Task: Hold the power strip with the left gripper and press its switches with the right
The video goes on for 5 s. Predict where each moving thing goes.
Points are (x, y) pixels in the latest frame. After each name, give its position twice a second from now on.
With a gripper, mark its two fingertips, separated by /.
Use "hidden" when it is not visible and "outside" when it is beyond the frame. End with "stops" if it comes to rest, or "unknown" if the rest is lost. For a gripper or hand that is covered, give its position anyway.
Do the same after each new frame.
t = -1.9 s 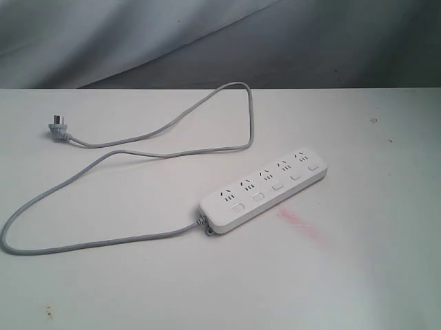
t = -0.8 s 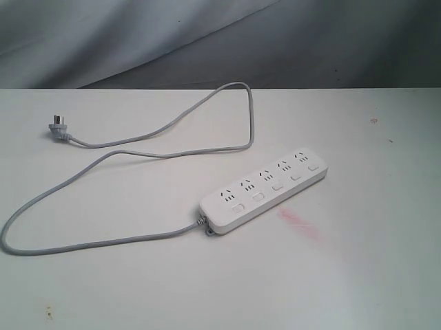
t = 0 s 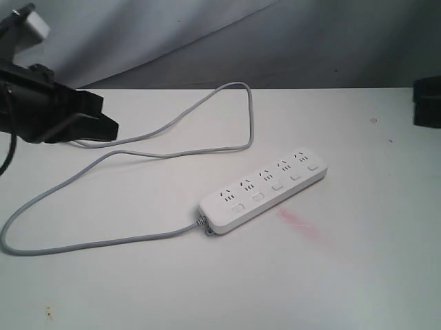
robot's left gripper: (147, 135)/(147, 135) (206, 173)/(206, 173) (248, 199)/(248, 199) (247, 225)/(247, 225) (245, 224)/(245, 224) (243, 222)/(243, 222) (249, 224)/(249, 224) stops
robot's right gripper: (425, 89)/(425, 89) (339, 125)/(339, 125) (343, 144)/(343, 144) (333, 163)/(333, 163) (326, 165)/(326, 165) (316, 161)/(316, 161) (316, 159)/(316, 159) (308, 160)/(308, 160) (315, 167)/(315, 167) (313, 172)/(313, 172) (316, 176)/(316, 176)

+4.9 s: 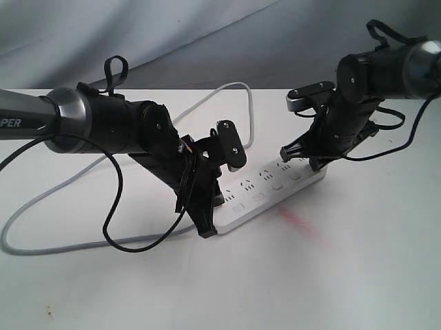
robot's right gripper: (316, 176)/(316, 176) (308, 178)/(308, 178) (308, 140)/(308, 140) (299, 169)/(299, 169) (297, 176)/(297, 176) (294, 174)/(294, 174) (295, 174)/(295, 174) (294, 181)/(294, 181) (295, 184)/(295, 184) (286, 164)/(286, 164) (277, 169)/(277, 169)

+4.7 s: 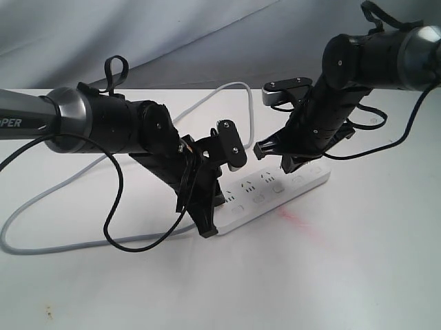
robot's left gripper: (250, 224)/(250, 224) (250, 224)/(250, 224) (250, 224)/(250, 224) (250, 224)/(250, 224) (250, 224)/(250, 224) (250, 224)/(250, 224) (250, 224)/(250, 224) (252, 223)/(252, 223) (145, 40)/(145, 40) outside outside
robot's right gripper: (285, 167)/(285, 167) (269, 176)/(269, 176) (276, 184)/(276, 184) (276, 187)/(276, 187) (279, 192)/(279, 192) (280, 194)/(280, 194) (297, 144)/(297, 144) (305, 148)/(305, 148) (415, 56)/(415, 56) outside outside

